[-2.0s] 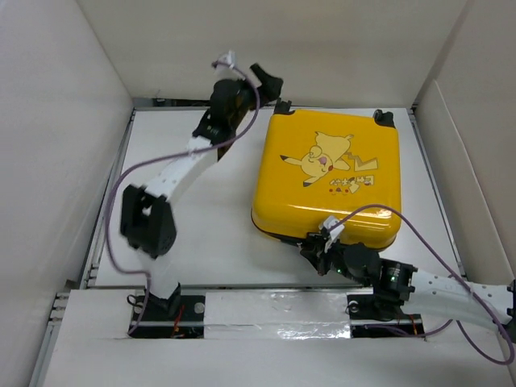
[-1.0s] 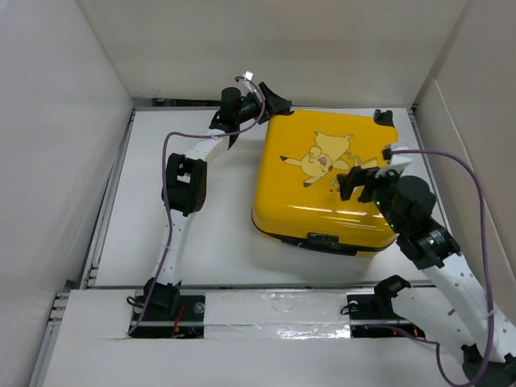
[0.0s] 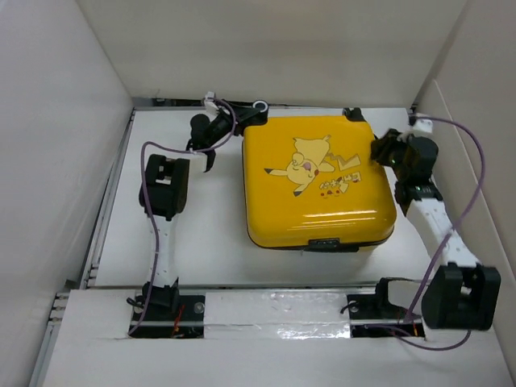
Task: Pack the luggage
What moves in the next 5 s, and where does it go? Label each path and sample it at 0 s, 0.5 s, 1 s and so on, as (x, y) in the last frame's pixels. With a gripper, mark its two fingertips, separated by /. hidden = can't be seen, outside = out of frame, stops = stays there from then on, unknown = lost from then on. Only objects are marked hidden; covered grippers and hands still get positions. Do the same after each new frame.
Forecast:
yellow Pikachu suitcase: (317, 181) (300, 183) (295, 179) (294, 177) (286, 164) (282, 157) stops
robot's left gripper: (257, 117)/(258, 109) (224, 128)/(224, 121) (218, 107)/(222, 101) (216, 124)/(219, 117) (201, 110)/(204, 102) (202, 104)/(204, 95) (202, 123)/(204, 113) (204, 126)/(205, 117) (203, 127)/(205, 117) (200, 129)/(202, 120) (193, 131)/(200, 113)
robot's right gripper: (371, 144)/(381, 146) (297, 108)/(312, 103) (377, 157)/(377, 157) (371, 196)/(371, 196) (341, 190)/(341, 190) (341, 204)/(342, 204) (322, 214)/(326, 211) (313, 219)/(319, 214) (309, 219)/(317, 212) (306, 215)/(308, 213) (309, 214)/(309, 214)

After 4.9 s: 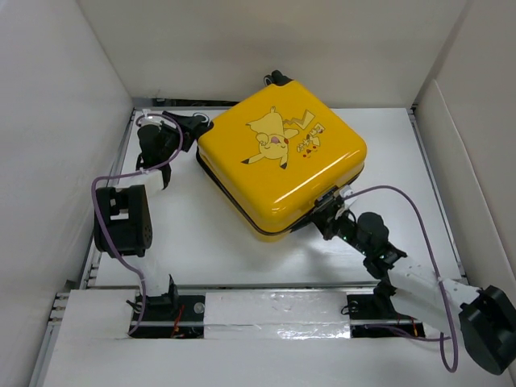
yellow Pikachu suitcase: (280, 158) (280, 158) (280, 158) (283, 157) (291, 151) (294, 149) (294, 150) (294, 150) (294, 150) (292, 153) (287, 157)
robot's left gripper: (197, 131)/(201, 118) (185, 126)/(187, 124) (221, 211)/(223, 210) (255, 229)/(257, 228) (272, 227)/(274, 226) (221, 177)/(237, 170) (198, 140)/(209, 122) (208, 128)/(215, 110) (214, 115)/(216, 102) (210, 120)/(211, 111) (196, 152)/(196, 144)
robot's right gripper: (308, 215)/(308, 215) (309, 216)/(309, 216) (306, 221)/(306, 221) (293, 234)/(293, 234) (276, 232)/(276, 232) (277, 225)/(277, 225) (275, 227)/(275, 227) (274, 228)/(274, 228) (273, 229)/(273, 229) (276, 231)/(276, 231) (284, 235)/(284, 235)

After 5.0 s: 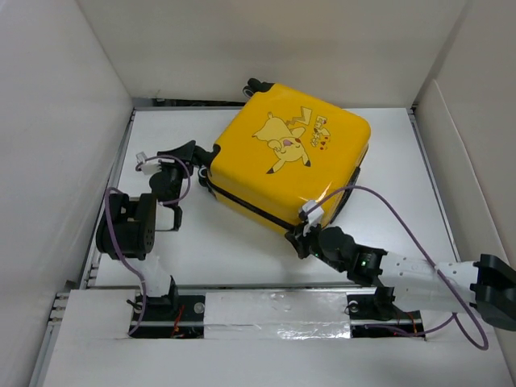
yellow Pikachu suitcase: (287, 157) (343, 165) (350, 165) (351, 166) (351, 166) (351, 166) (339, 164) (312, 148) (307, 143) (314, 145) (315, 144)
robot's left gripper: (196, 152)/(196, 144) (260, 186)/(266, 184) (261, 180)/(280, 177) (249, 129)/(265, 118) (260, 121)/(275, 110) (263, 116)/(268, 110) (245, 128)/(248, 120) (218, 170)/(221, 163) (260, 184)/(262, 183) (285, 189)/(286, 189) (276, 191)/(277, 191)
robot's right gripper: (284, 234)/(284, 234) (279, 224)/(279, 224) (289, 230)/(289, 230) (293, 235)/(293, 235) (293, 235)/(293, 235) (293, 235)/(293, 235) (299, 235)/(299, 235) (326, 200)/(326, 200) (296, 201)/(296, 201) (256, 233)/(256, 233) (295, 219)/(299, 217)

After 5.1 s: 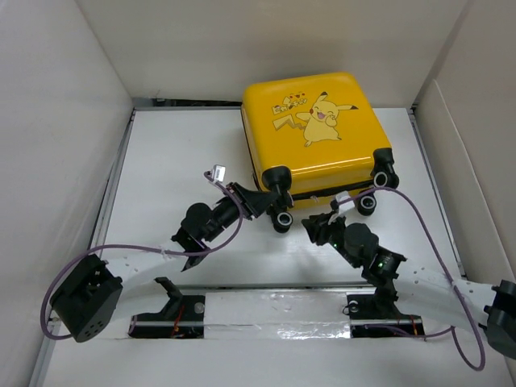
robot's left gripper: (274, 193)/(277, 193) (261, 204)/(278, 206) (271, 203)/(288, 207) (276, 200)/(292, 204) (284, 194)/(296, 197) (291, 201)/(310, 208) (305, 203)/(315, 205) (306, 208)/(315, 211) (298, 201)/(307, 201) (281, 199)/(300, 204) (227, 180)/(238, 179)
robot's right gripper: (301, 219)/(308, 216) (310, 206)/(320, 202) (305, 201)/(315, 197) (312, 197)/(312, 197) (331, 199)/(331, 199) (320, 203)/(320, 203) (313, 205)/(313, 205) (298, 213)/(298, 213) (276, 204)/(276, 204) (261, 232)/(278, 220) (283, 240)/(302, 227)

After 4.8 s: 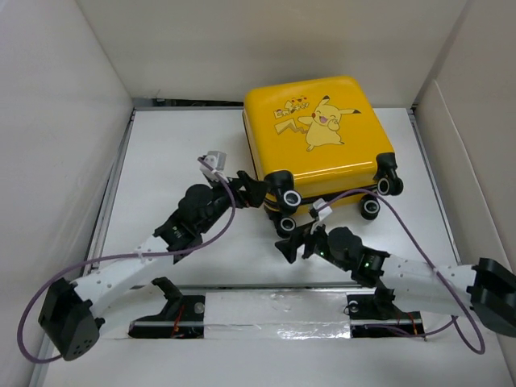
yellow Pikachu suitcase: (318, 148) (318, 148) (318, 148) (318, 148) (318, 148) (311, 148) (303, 145) (302, 143) (303, 142) (290, 135) (264, 130)
robot's left gripper: (244, 179)/(270, 182) (245, 219)/(247, 219) (266, 220)/(269, 221) (273, 220)/(281, 223) (274, 216)/(284, 217) (271, 218)/(281, 219) (236, 221)/(246, 221) (239, 209)/(252, 209) (246, 203)/(260, 204) (232, 209)/(243, 210) (211, 190)/(223, 188)
robot's right gripper: (275, 241)/(294, 228) (281, 214)/(303, 201) (270, 209)/(289, 199) (267, 208)/(280, 203) (267, 208)/(274, 207) (248, 206)/(256, 207) (229, 191)/(236, 193) (231, 192)/(238, 194) (233, 187)/(238, 190) (232, 192)/(238, 193) (190, 174)/(197, 174)

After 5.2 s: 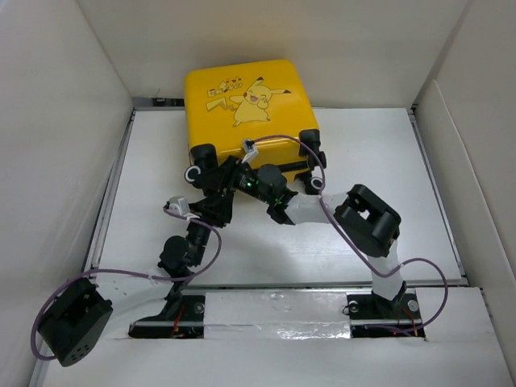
yellow Pikachu suitcase: (252, 129) (250, 130) (249, 131) (249, 131) (249, 131) (249, 131) (261, 137) (282, 147) (287, 148) stops
robot's left gripper: (218, 190)/(229, 190) (184, 185)/(198, 183) (182, 185)/(202, 172) (176, 186)/(197, 172) (202, 181)/(224, 174) (186, 177)/(208, 167) (187, 178)/(209, 167) (213, 173)/(234, 169) (212, 206)/(216, 206) (240, 215)/(247, 216) (237, 208)/(247, 207)
robot's right gripper: (194, 177)/(202, 178) (239, 182)/(239, 181) (305, 162)/(332, 154) (304, 165)/(323, 158) (336, 183)/(351, 179) (299, 161)/(322, 150) (305, 163)/(321, 158) (340, 182)/(355, 180) (338, 177)/(363, 171) (318, 183)/(322, 181) (289, 198)/(302, 187)

